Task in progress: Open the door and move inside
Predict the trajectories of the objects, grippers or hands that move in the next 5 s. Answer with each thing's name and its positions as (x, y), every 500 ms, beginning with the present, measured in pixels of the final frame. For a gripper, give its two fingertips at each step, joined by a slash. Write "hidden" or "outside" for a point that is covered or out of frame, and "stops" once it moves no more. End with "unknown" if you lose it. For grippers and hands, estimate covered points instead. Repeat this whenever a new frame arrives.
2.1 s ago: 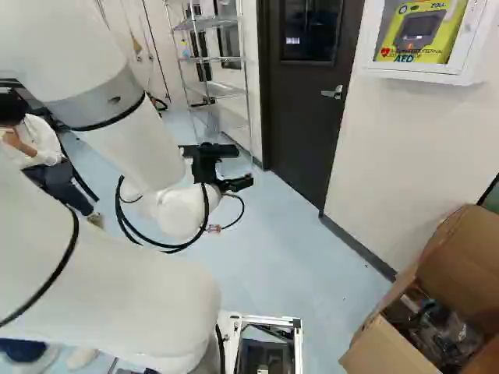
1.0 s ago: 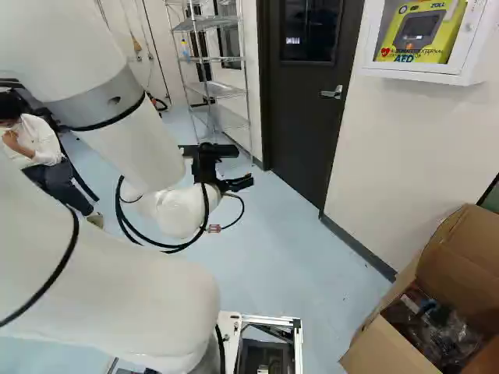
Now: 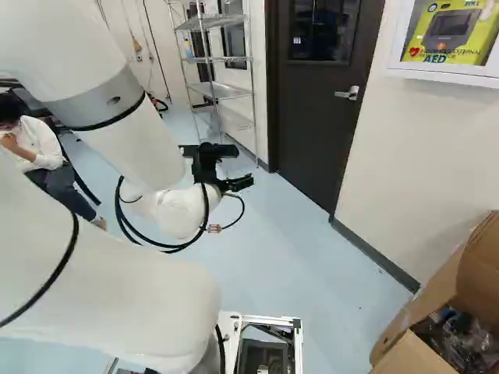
dark door with window and lever handle: (318, 90) (306, 91) (293, 93) (285, 95) (279, 98) (274, 102) (270, 110) (268, 114) stops
black gripper with orange fingertips: (214, 163)/(249, 175) (214, 163)/(249, 175) (214, 163)/(249, 175) (214, 163)/(249, 174) (214, 163)/(249, 174) (214, 163)/(249, 174) (214, 163)/(249, 174) (214, 162)/(249, 173) (216, 159)/(251, 170) (223, 153)/(258, 163) (233, 146)/(268, 155)

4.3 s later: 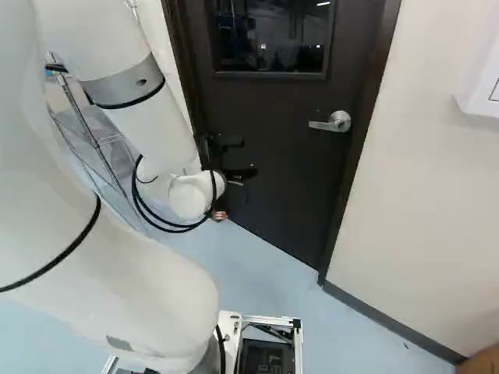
black gripper with orange fingertips: (218, 155)/(253, 166) (229, 149)/(264, 158) (240, 143)/(274, 150) (247, 135)/(282, 144) (252, 125)/(287, 136) (259, 113)/(295, 125) (268, 102)/(304, 113) (277, 91)/(313, 100) (281, 92)/(316, 100) (284, 100)/(317, 109) (288, 108)/(320, 118)

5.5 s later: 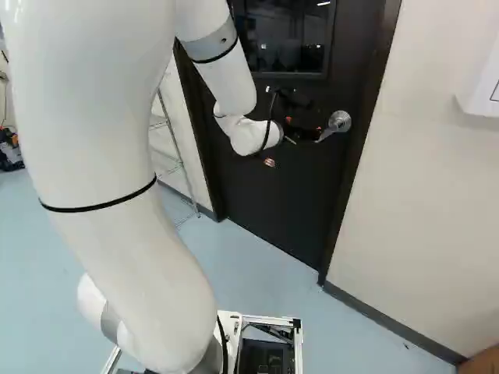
black gripper with orange fingertips: (288, 119)/(320, 129) (288, 132)/(320, 144) (288, 135)/(320, 147) (288, 136)/(319, 148) (285, 130)/(318, 141) (284, 122)/(317, 134) (284, 113)/(318, 125) (284, 103)/(318, 114) (285, 99)/(318, 110) (288, 100)/(321, 109) (289, 107)/(321, 116)

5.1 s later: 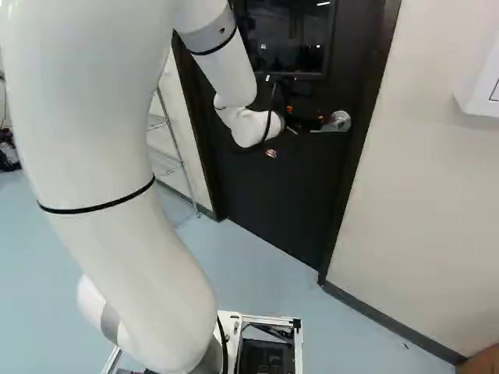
dark door with window and lever handle: (268, 114) (268, 114) (270, 112) (272, 111) (274, 110) (276, 108) (278, 104) stops
black gripper with orange fingertips: (289, 108)/(321, 118) (291, 118)/(321, 127) (293, 123)/(321, 133) (294, 127)/(320, 137) (295, 124)/(320, 133) (294, 120)/(317, 128) (296, 115)/(317, 122) (297, 115)/(317, 122) (298, 116)/(320, 124) (296, 118)/(320, 126) (287, 122)/(313, 129)

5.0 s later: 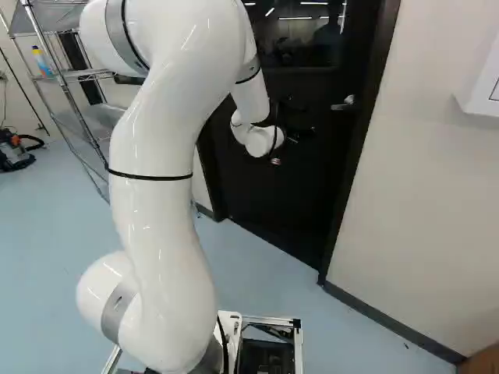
dark door with window and lever handle: (279, 103) (279, 103) (279, 103) (279, 103) (279, 103) (277, 103) (274, 103) (268, 104) (261, 104) (244, 107) (229, 110)
black gripper with orange fingertips: (287, 122)/(313, 129) (281, 125)/(308, 132) (277, 130)/(306, 136) (275, 135)/(306, 142) stops

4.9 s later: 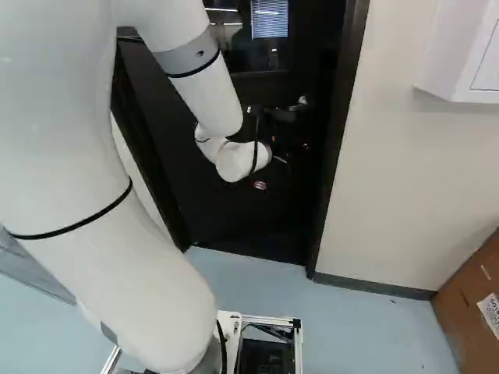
dark door with window and lever handle: (231, 109) (223, 112) (214, 115) (203, 118) (196, 121) (198, 124) (200, 126) stops
black gripper with orange fingertips: (274, 138)/(306, 146) (274, 138)/(306, 146) (274, 138)/(306, 146) (274, 138)/(306, 146) (274, 138)/(306, 146) (274, 138)/(306, 146) (274, 138)/(306, 146) (274, 138)/(306, 146) (271, 138)/(303, 146) (268, 137)/(299, 145) (264, 136)/(296, 144)

